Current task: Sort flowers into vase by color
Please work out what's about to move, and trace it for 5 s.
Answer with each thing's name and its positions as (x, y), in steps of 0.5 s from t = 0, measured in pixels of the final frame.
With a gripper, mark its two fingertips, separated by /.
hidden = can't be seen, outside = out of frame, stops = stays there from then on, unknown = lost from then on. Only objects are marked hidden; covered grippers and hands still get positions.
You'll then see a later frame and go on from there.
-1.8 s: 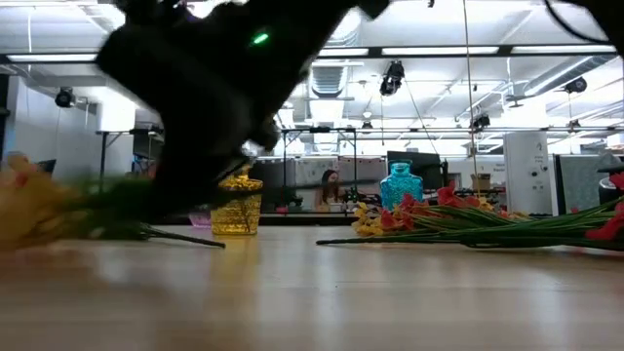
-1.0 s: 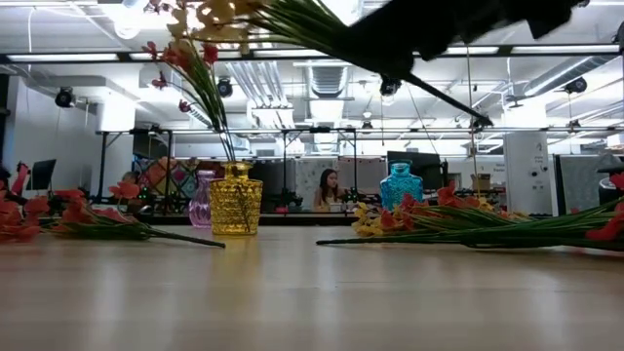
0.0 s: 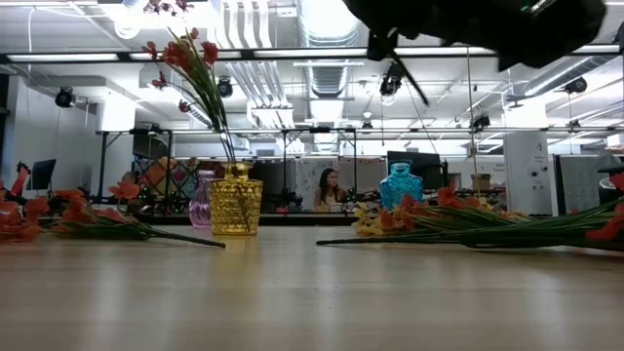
yellow flower bunch: (385, 41) (377, 33) (368, 26) (359, 20) (354, 20) (352, 20) (351, 21) (329, 26) (307, 30) (303, 33) (303, 35)
robot's left gripper: outside (256, 3)/outside outside outside outside (355, 8)/outside (360, 2)/(360, 2) (343, 17)/(344, 17) (313, 28)/(313, 27) (313, 48)/(313, 47) (309, 57)/(310, 56)
robot's right gripper: outside outside outside outside outside outside outside outside outside/(320, 2) outside/(279, 3) outside

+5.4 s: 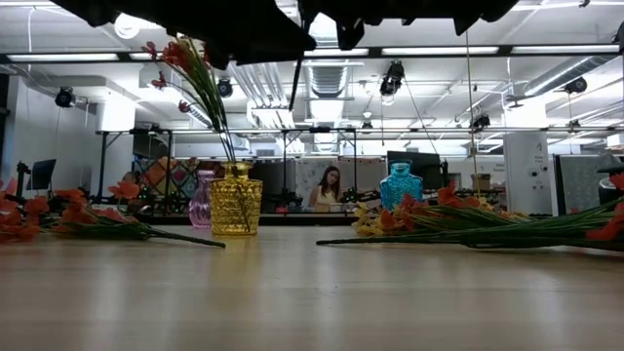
yellow flower bunch: (303, 37) (351, 28) (385, 70) (387, 76) (385, 82) (388, 137) (389, 133) stops
robot's left gripper: (301, 52)/(312, 44) outside (237, 1)/outside (236, 5)/outside (236, 5)/outside (236, 6)/outside (233, 17)/outside (203, 38)/(196, 12) (83, 66)/(73, 16) outside outside
robot's right gripper: outside (344, 51)/(344, 51) (377, 94)/(377, 94) (381, 107)/(382, 107) (380, 106)/(383, 108) (381, 111)/(388, 114) (396, 96)/(406, 103) (414, 82)/(424, 90) (436, 100)/(446, 109) (437, 105)/(443, 116) (453, 131)/(458, 144)

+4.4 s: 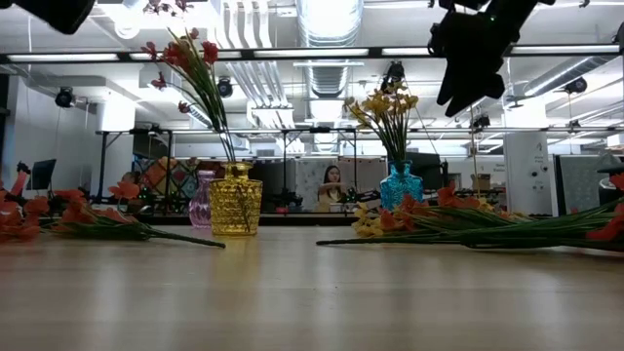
orange flower bunch: (10, 218) (10, 218) (10, 218) (10, 218) (13, 209) (16, 200) (18, 195) hidden (207, 17) (221, 25) (236, 28)
robot's right gripper: (439, 103)/(446, 113) (446, 125)/(451, 138) (460, 133)/(463, 145) (452, 129)/(455, 142) (446, 125)/(448, 137) (442, 122)/(444, 135) (443, 121)/(443, 134) (407, 12)/(394, 39) outside outside outside

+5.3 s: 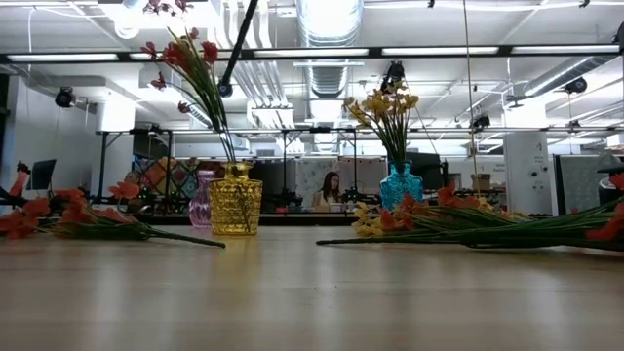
orange flower bunch: (245, 29) (249, 29) (309, 31) (305, 25) (285, 37) (265, 49) (259, 58) (252, 67) (250, 63) (250, 71) (249, 80)
robot's left gripper: outside outside outside outside (43, 27)/(24, 11) outside outside outside outside outside outside
robot's right gripper: outside outside outside outside outside (257, 42)/(258, 42) (252, 44)/(253, 44) (244, 60)/(245, 60) (242, 63)/(242, 64) (244, 63)/(244, 64) (242, 73)/(242, 73)

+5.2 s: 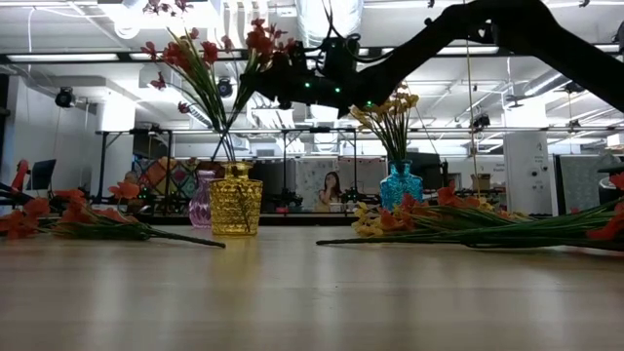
orange flower bunch: (249, 80) (246, 88) (246, 89) (245, 92) (238, 115) (238, 115) (238, 117) (240, 117) (239, 119) (228, 120) (225, 121)
robot's right gripper: (242, 74)/(242, 74) (241, 81)/(242, 81) (242, 82)/(242, 82) (240, 80)/(243, 84) (237, 86)/(243, 94) (233, 88)/(242, 99) (233, 78)/(242, 91) (234, 60)/(243, 74) (243, 27)/(253, 41) (271, 14)/(278, 29) (305, 13)/(307, 33)

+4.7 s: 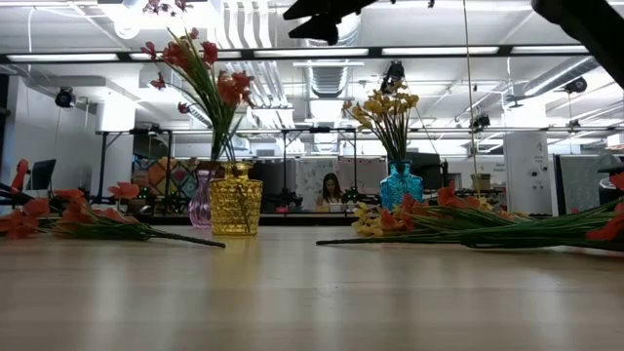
red flower bunch: (531, 229) (531, 229) (531, 229) (531, 229) (531, 229) (531, 229) (531, 229) (531, 229) (544, 199) (424, 133) (272, 57)
robot's left gripper: outside outside outside outside outside (356, 23)/(354, 4) (444, 191)/(449, 197) (431, 242)/(433, 247) (431, 222)/(431, 222) (401, 117)/(401, 117) outside
robot's right gripper: (284, 13)/(288, 29) (321, 16)/(324, 40) outside/(387, 12) (457, 4)/(458, 34) (546, 106)/(533, 125) (542, 114)/(526, 127) (474, 24)/(465, 45) (466, 26)/(458, 44) (473, 24)/(463, 42) outside outside

